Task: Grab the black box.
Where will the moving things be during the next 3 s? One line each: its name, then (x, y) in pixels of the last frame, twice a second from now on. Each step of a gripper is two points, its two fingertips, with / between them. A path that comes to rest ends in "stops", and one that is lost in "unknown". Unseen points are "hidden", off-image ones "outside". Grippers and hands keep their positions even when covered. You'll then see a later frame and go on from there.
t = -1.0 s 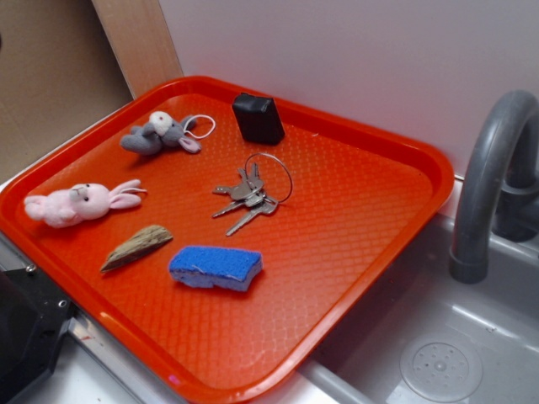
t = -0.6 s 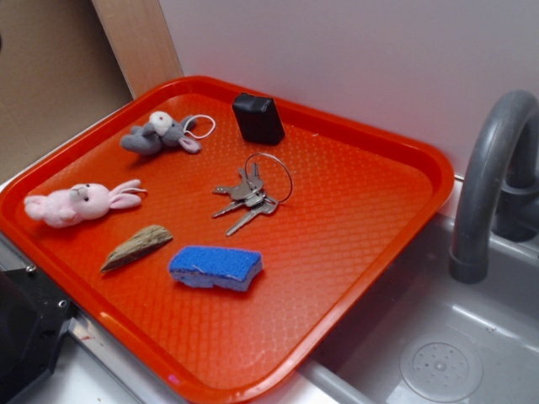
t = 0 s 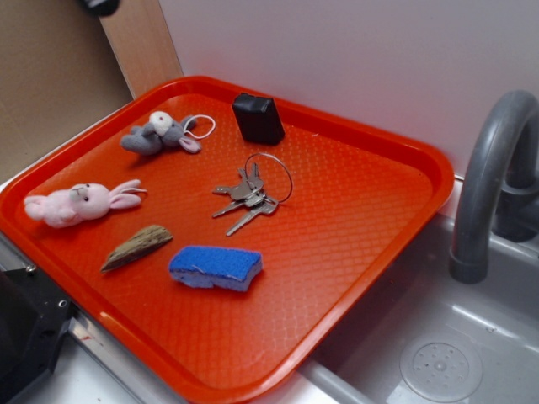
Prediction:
black box: (259, 120) (259, 120) (259, 120) (259, 120) (259, 120) (246, 104) (233, 88)
robot's right gripper: outside outside/(187, 19) (222, 28)/(204, 69) (252, 83)/(235, 122) (262, 81)/(250, 127) (268, 106)/(258, 149) (246, 106)/(241, 132)

